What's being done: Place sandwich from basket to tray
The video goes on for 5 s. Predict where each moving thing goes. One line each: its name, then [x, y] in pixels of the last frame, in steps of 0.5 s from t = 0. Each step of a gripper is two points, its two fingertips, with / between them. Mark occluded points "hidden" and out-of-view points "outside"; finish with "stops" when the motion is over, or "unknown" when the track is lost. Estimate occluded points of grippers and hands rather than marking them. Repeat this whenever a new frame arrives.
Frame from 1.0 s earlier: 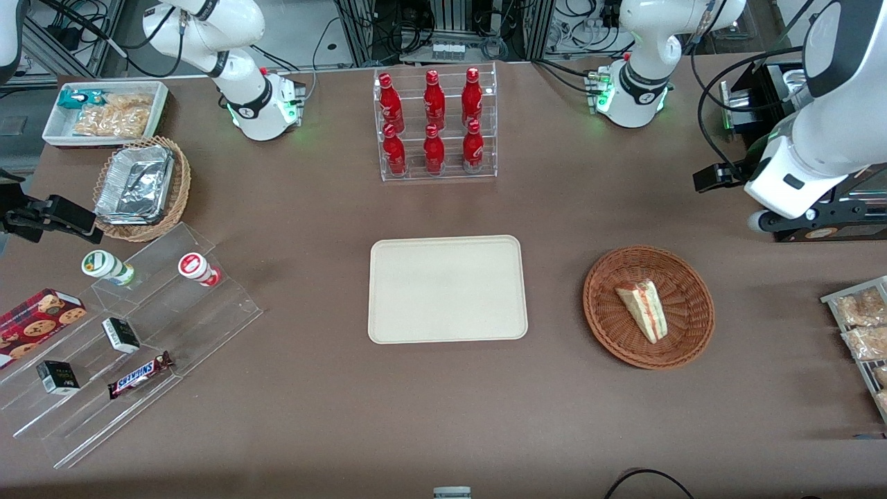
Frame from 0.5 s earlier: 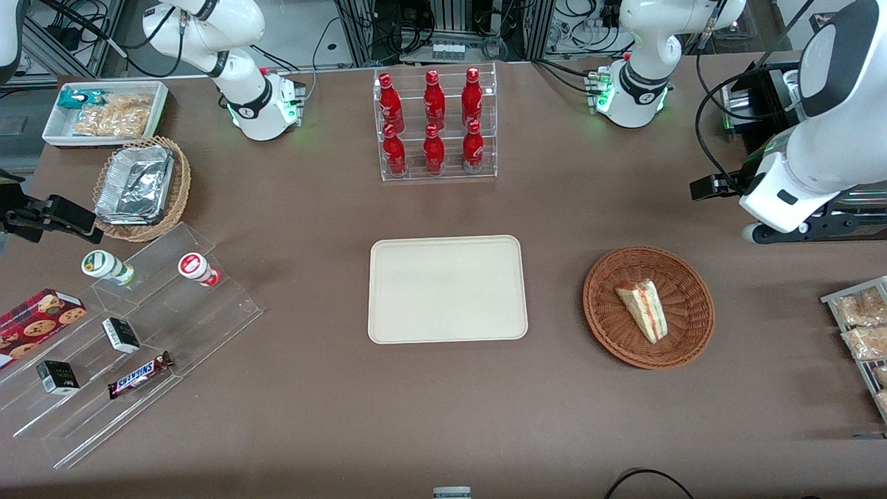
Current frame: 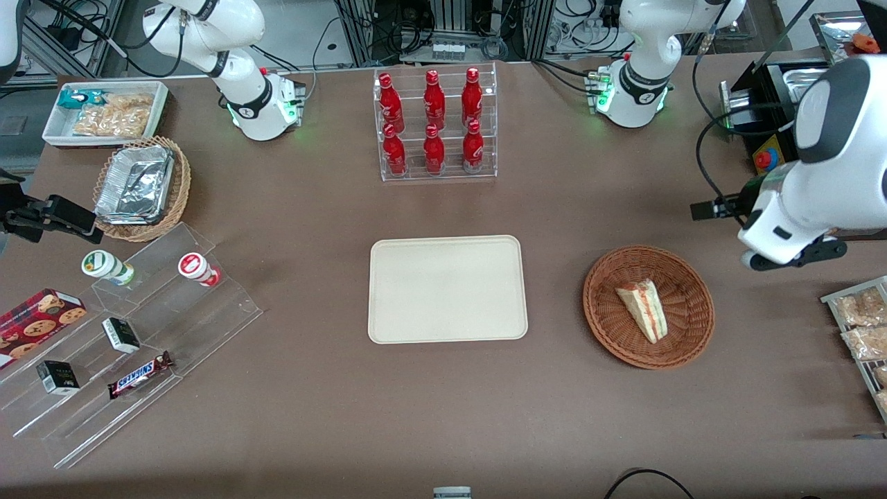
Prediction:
wedge sandwich: [643, 309] [643, 309] [643, 312] [644, 314] [645, 316] [646, 316] [645, 317] [643, 317] [640, 320] [575, 311] [532, 305]
gripper: [698, 210]/[750, 200] [662, 265]/[702, 250] [643, 283]/[674, 260] [641, 292]/[671, 268] [649, 296]/[679, 271] [643, 306]/[672, 280] [628, 318]/[654, 291] [631, 315]/[649, 296] [636, 311]/[642, 306] [567, 291]/[573, 288] [483, 268]/[491, 266]

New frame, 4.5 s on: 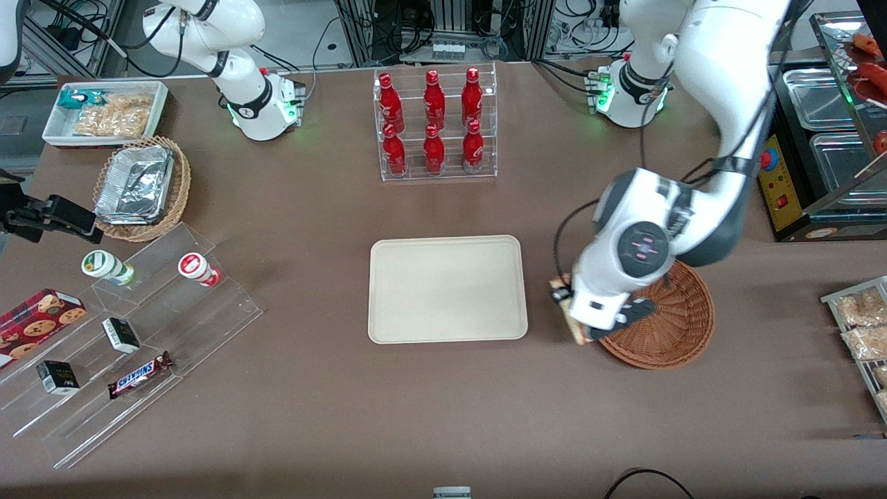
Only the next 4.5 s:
wedge sandwich: [574, 310] [531, 305] [489, 300] [448, 295] stops
gripper: [566, 291]/[572, 288] [482, 268]/[490, 266] [445, 268]/[456, 267] [432, 274]/[463, 269] [436, 282]/[476, 277] [545, 281]/[591, 269] [700, 240]/[753, 231] [737, 186]/[795, 176] [727, 168]/[784, 157] [709, 176]/[766, 167]

